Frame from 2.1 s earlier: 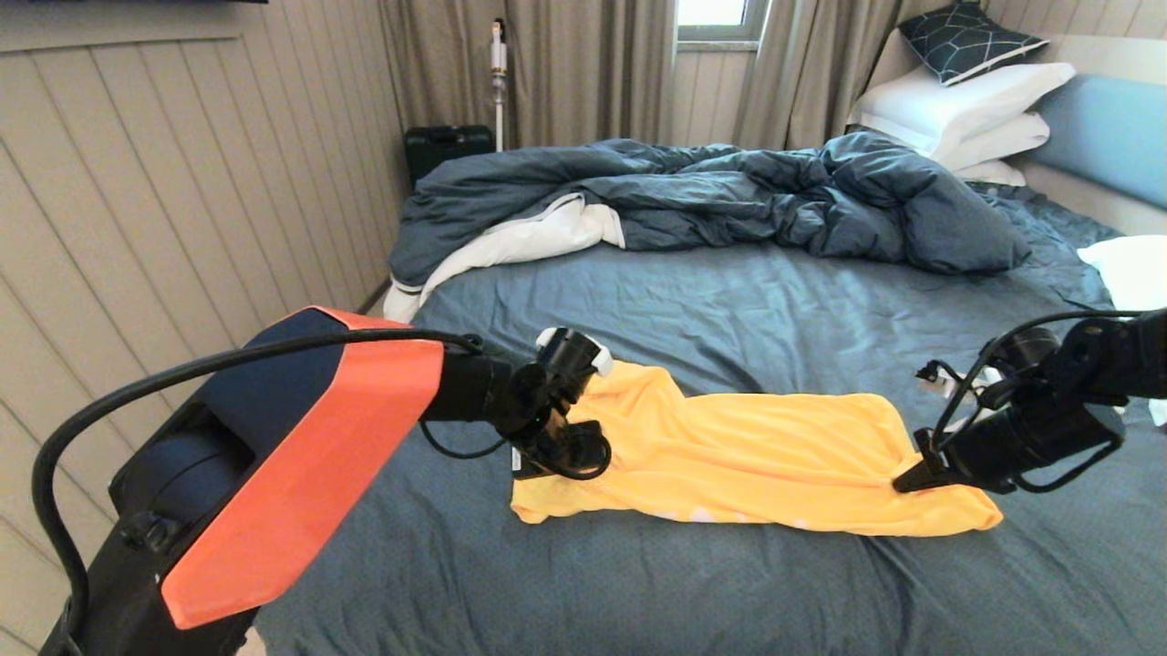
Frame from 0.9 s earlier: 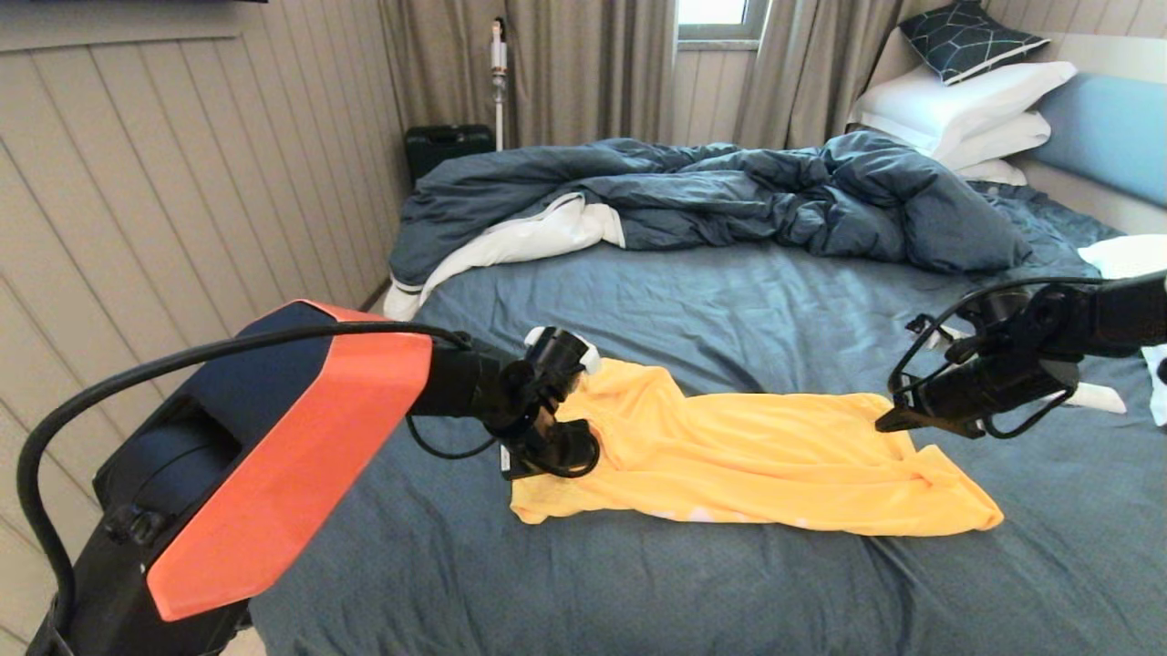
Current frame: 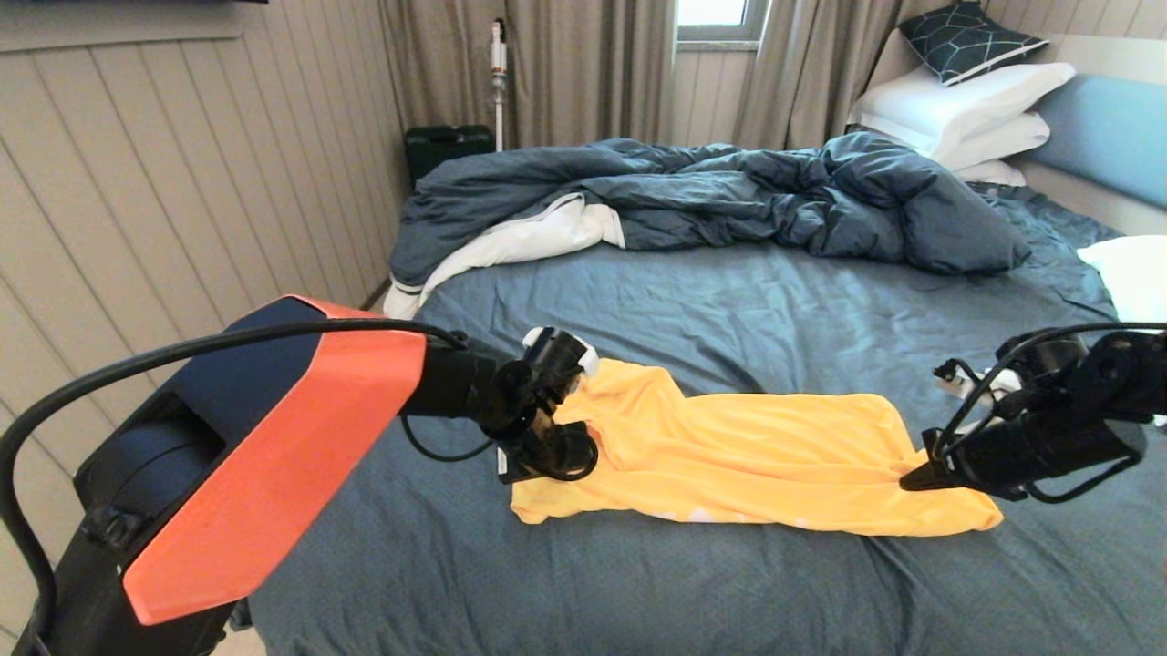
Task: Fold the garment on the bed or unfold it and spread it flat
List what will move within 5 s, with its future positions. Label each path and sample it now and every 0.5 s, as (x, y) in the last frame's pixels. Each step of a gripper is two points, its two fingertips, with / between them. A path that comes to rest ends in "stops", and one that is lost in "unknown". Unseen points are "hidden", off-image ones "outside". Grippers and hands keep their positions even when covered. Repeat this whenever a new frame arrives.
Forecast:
robot's left gripper: (555, 469)/(557, 469) (553, 471)/(555, 471) (543, 468)/(544, 467) (532, 463)/(534, 463) (532, 458)/(534, 457) (510, 447)/(512, 447) (452, 370)/(455, 369) (447, 359)/(486, 347) (454, 359)/(500, 338) (458, 379)/(510, 355) (465, 377)/(521, 354)
robot's right gripper: (901, 487)/(903, 488) (913, 500)/(915, 500) (941, 508)/(944, 509) (968, 508)/(970, 509) (986, 510)/(988, 510) (1023, 505)/(1025, 506) (1033, 440)/(1036, 441) (908, 356)/(945, 376) (871, 375)/(924, 400) (859, 395)/(922, 414) (845, 389)/(907, 410)

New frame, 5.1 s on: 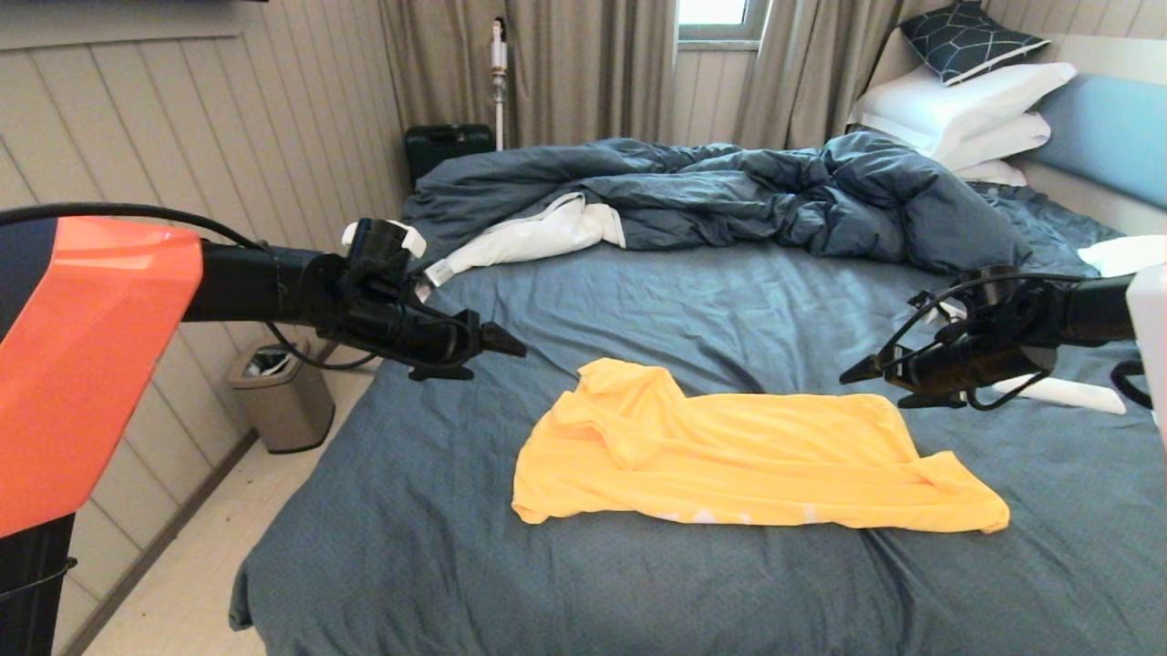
robot's left gripper: (466, 377)/(522, 354) (469, 381)/(526, 359) (470, 383)/(528, 361) (471, 384)/(529, 361) (471, 386)/(529, 364) (471, 387)/(529, 365) (471, 388)/(530, 366) (472, 389)/(530, 368) (472, 389)/(530, 368) (474, 392)/(533, 371) (479, 398)/(537, 378)
robot's right gripper: (841, 383)/(899, 405) (868, 389)/(923, 411) (863, 409)/(914, 424) (882, 366)/(932, 384) (888, 379)/(927, 402) (859, 391)/(896, 413) (845, 396)/(882, 416) (860, 406)/(871, 412) (876, 390)/(877, 391) (895, 399)/(896, 399) (942, 433)/(943, 433)

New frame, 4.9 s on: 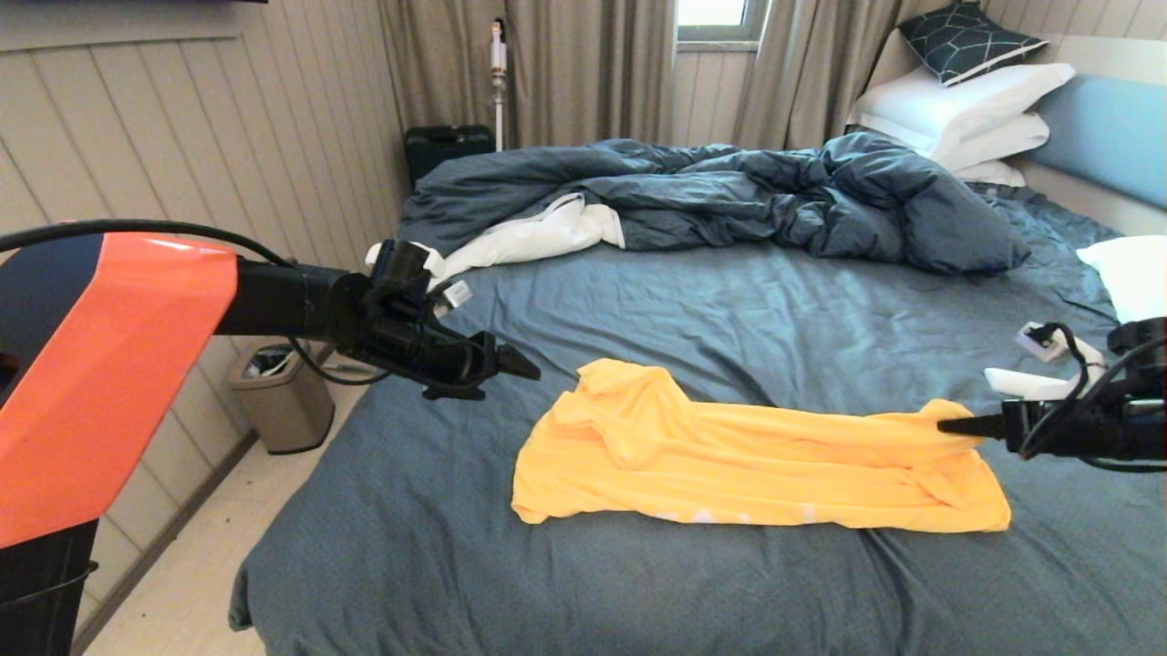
yellow T-shirt: (746, 461) (729, 464) stops
robot's left gripper: (478, 398)/(537, 377) (481, 402)/(539, 382) (482, 406)/(541, 386) (483, 407)/(541, 387) (484, 404)/(542, 384) (512, 362)/(564, 349) (558, 347)/(559, 347) (574, 367)/(575, 367) (580, 371)/(582, 371) (518, 406)/(547, 389) (514, 442)/(563, 419)
robot's right gripper: (935, 429)/(936, 429) (941, 466)/(942, 466) (950, 488)/(951, 488) (944, 485)/(966, 486) (990, 423)/(1010, 429) (985, 384)/(986, 385) (969, 410)/(970, 411) (959, 422)/(960, 423) (955, 430)/(956, 431) stops

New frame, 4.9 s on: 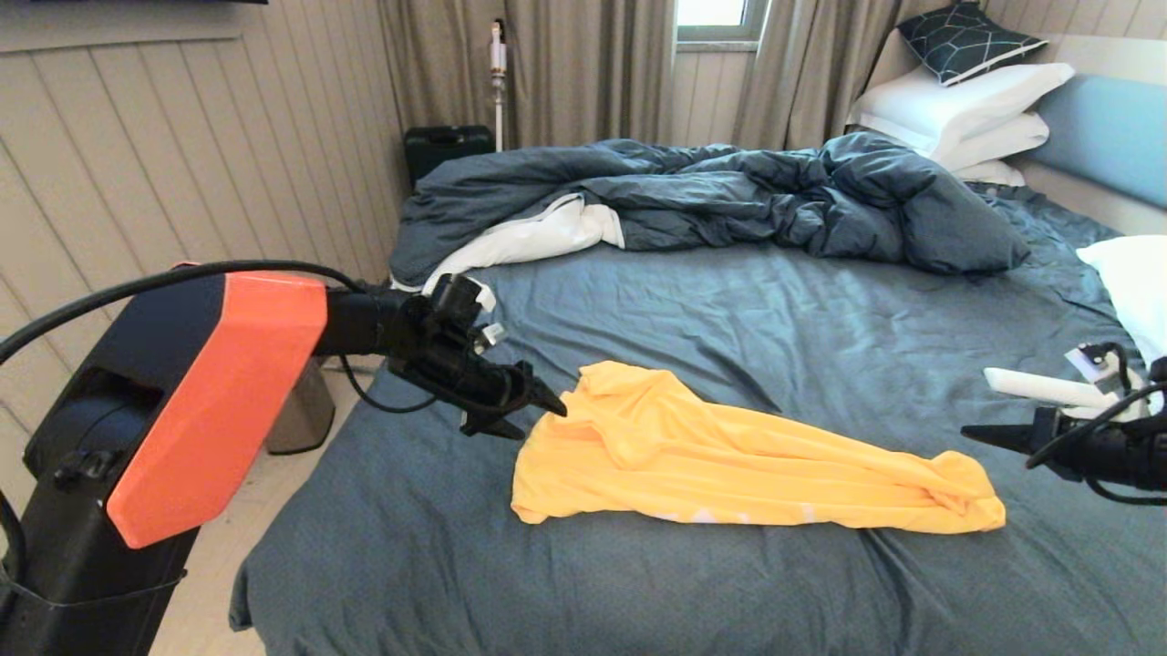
yellow T-shirt: (722, 465) (722, 465) (722, 465) (722, 465) (723, 465) (715, 465) (704, 466) (690, 469) (676, 472) (661, 476) (653, 478)
robot's left gripper: (517, 436)/(562, 413) (503, 456)/(562, 438) (507, 459)/(572, 446) (545, 471)/(574, 465) (561, 477)/(563, 476) (530, 468)/(531, 467) (512, 472)/(514, 472) (492, 484)/(493, 484) (464, 499)/(466, 498) (441, 508)/(443, 508) (439, 513)/(440, 512)
robot's right gripper: (956, 432)/(957, 433) (963, 430)/(965, 431) (971, 427)/(972, 428) (979, 425)/(980, 426) (983, 425)/(984, 426) (980, 428)/(981, 429) stops

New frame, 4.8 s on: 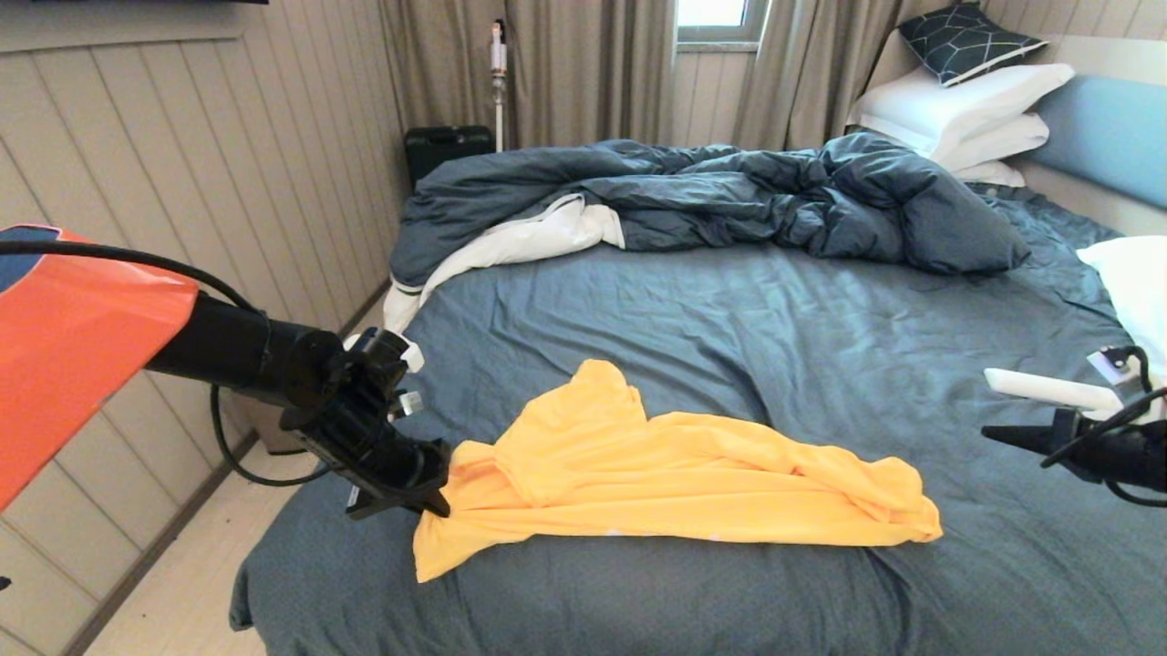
robot's left gripper: (437, 517)/(438, 516) (431, 510)/(458, 502) (424, 444)/(478, 424) (491, 380)/(493, 379) (532, 393)/(534, 392) (526, 389)/(558, 384) (511, 395)/(557, 394) (525, 402)/(551, 402) (543, 401)/(544, 401) (529, 384)/(531, 384) (514, 421)/(515, 421)

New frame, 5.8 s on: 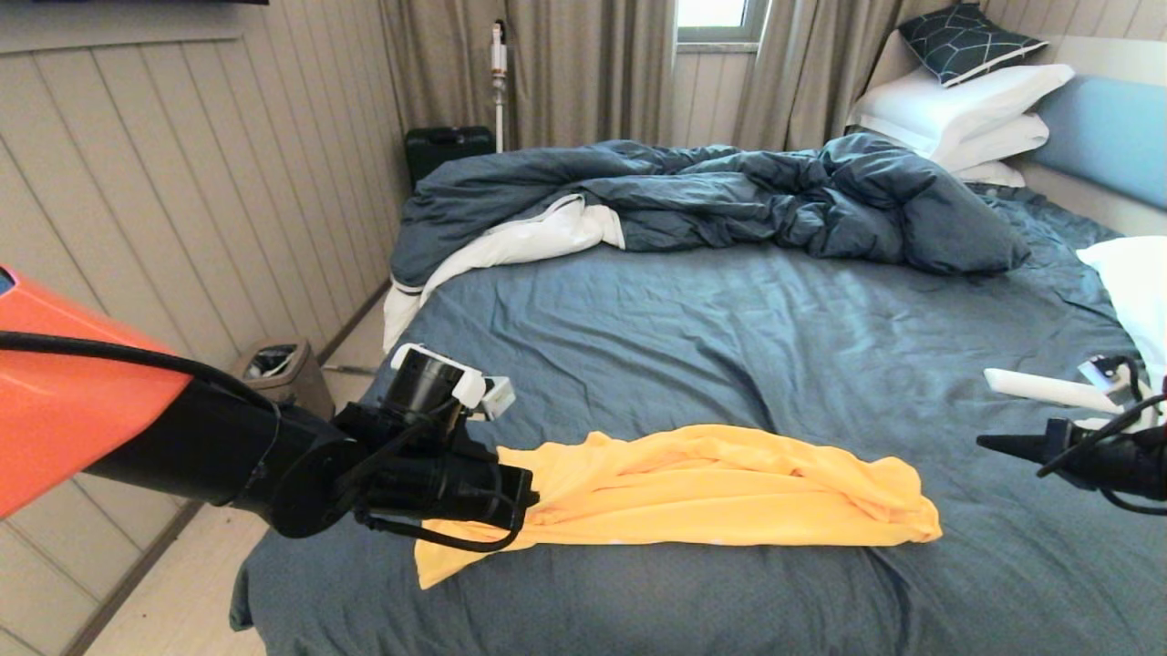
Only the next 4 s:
robot's left gripper: (529, 500)/(531, 500) (527, 514)/(543, 518) (509, 517)/(561, 532) (484, 447)/(552, 453) (466, 431)/(544, 421) (456, 447)/(540, 435) (507, 408)/(557, 399) (514, 415)/(516, 415) (480, 435)/(505, 433)
robot's right gripper: (971, 442)/(972, 443) (970, 443)/(971, 444) (968, 446)/(969, 446) (957, 433)/(959, 434) (853, 404)/(855, 405) (872, 436)/(875, 437) stops

